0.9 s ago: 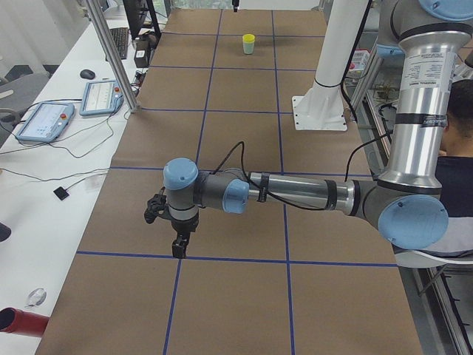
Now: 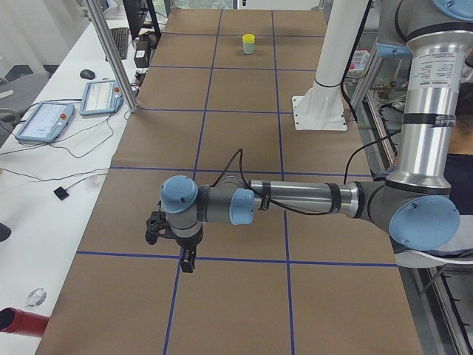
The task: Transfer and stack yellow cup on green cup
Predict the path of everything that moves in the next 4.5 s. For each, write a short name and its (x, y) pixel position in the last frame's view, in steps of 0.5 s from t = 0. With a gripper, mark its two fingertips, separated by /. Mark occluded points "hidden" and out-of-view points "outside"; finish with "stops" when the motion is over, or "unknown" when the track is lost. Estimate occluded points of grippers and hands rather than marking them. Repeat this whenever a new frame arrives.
robot's left gripper: (191, 267)/(196, 240) (201, 268)/(205, 241) (202, 268)/(207, 240) (203, 270)/(209, 242) (207, 272)/(212, 245) (209, 273)/(213, 245) stops

